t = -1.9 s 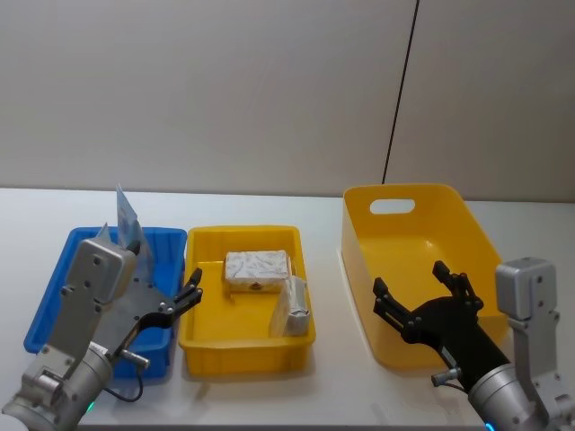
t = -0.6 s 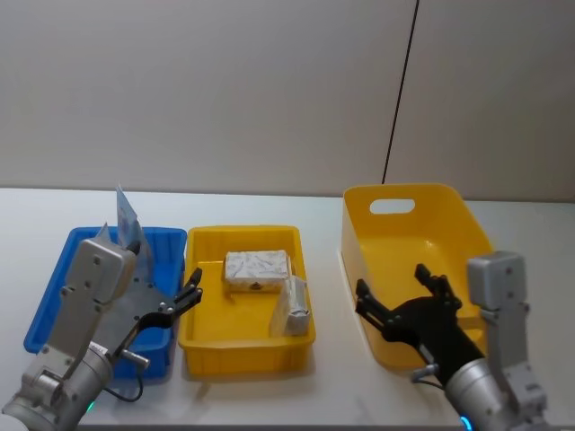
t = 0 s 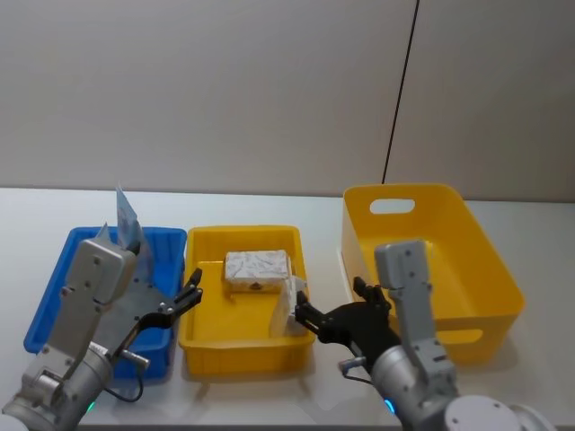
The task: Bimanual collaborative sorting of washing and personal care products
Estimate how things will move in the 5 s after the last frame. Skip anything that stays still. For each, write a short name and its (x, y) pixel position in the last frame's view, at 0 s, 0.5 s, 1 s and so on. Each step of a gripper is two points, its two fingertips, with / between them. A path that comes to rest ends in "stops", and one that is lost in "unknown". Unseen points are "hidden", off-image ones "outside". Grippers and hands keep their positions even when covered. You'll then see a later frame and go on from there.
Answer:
white wrapped soap bar: (290, 310) (290, 310) (290, 310) (288, 309) (281, 306) (275, 298) (275, 263) (303, 221) (372, 200) (408, 217) (405, 280)
robot's right gripper: (298, 295)/(353, 280) (270, 302)/(323, 290) (260, 302)/(311, 292) (249, 302)/(299, 294) (254, 301)/(288, 296) (262, 292)/(280, 289) (258, 261)/(278, 257) (290, 214)/(310, 210) (362, 192)/(383, 189) (402, 213)/(423, 211) (400, 232)/(433, 228)

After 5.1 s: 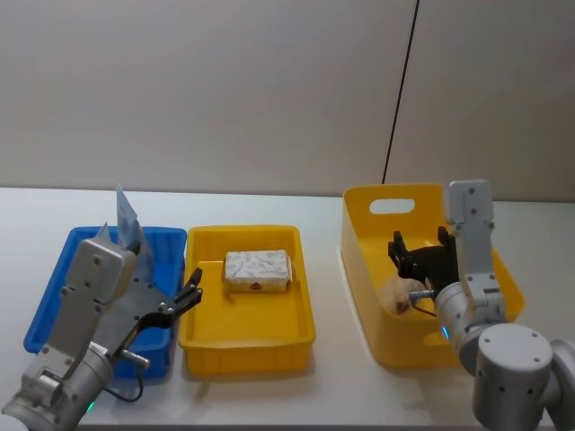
white wrapped soap bar: (402, 295) (412, 301) stops
blue and white refill pouch: (107, 287) (107, 287) (107, 287) (107, 287) (107, 287) (108, 286) (109, 285) (111, 283) (116, 256) (147, 228) (194, 212)
robot's left gripper: (139, 244)/(197, 273) (139, 244)/(197, 273) (116, 245)/(175, 272) (75, 247)/(136, 268) (75, 245)/(132, 262) (81, 251)/(135, 267) (96, 260)/(128, 268) (107, 264)/(121, 268) (109, 233)/(122, 237) (133, 197)/(146, 203) (196, 188)/(208, 195)
robot's right gripper: (398, 234)/(437, 229) (388, 232)/(444, 225) (386, 228)/(442, 221) stops

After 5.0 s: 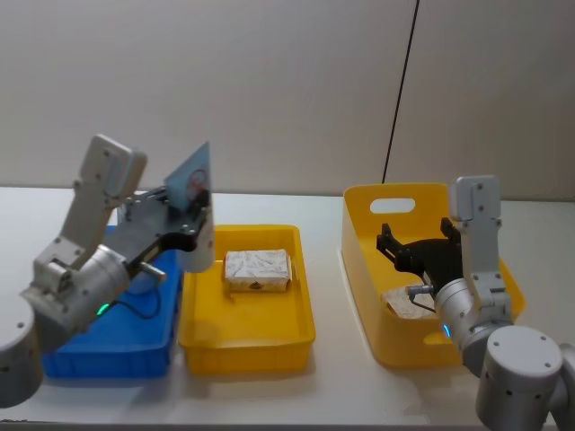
blue and white refill pouch: (191, 212) (233, 214) (248, 216) (253, 217) (255, 217) (255, 217) (255, 217) (255, 217) (256, 217) (267, 210) (303, 195)
robot's left gripper: (190, 188)/(203, 195) (234, 191)/(246, 198) (250, 193)/(262, 200) (254, 194)/(266, 201) (256, 194)/(268, 201) (256, 194)/(268, 201) (256, 194)/(268, 201) (256, 194)/(268, 201) (256, 194)/(268, 201) (251, 189)/(276, 204) (240, 183)/(287, 212)
robot's right gripper: (385, 226)/(441, 219) (383, 227)/(439, 220) (358, 237)/(413, 223) (322, 256)/(372, 232) (286, 276)/(331, 242) (266, 276)/(309, 240) (241, 278)/(283, 242) (226, 269)/(268, 236) (227, 258)/(255, 237) (233, 251)/(261, 231) (269, 232)/(300, 217)

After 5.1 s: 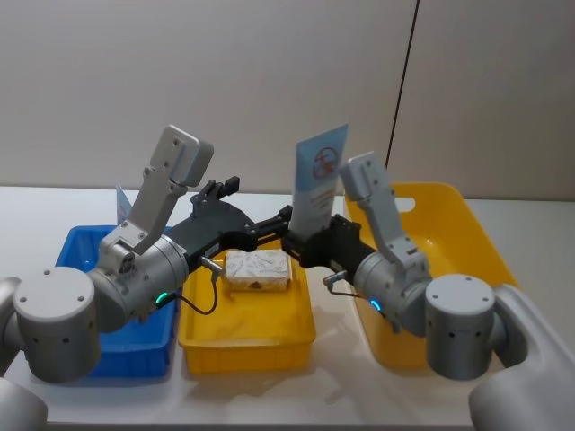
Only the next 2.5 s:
blue and white refill pouch: (315, 191) (370, 187) (419, 193) (423, 219) (426, 244) (429, 265)
robot's right gripper: (282, 228)/(312, 214) (335, 223)/(367, 215) (388, 230)/(420, 226) (416, 248)/(449, 244) (412, 253)/(451, 247) (405, 247)/(454, 239)

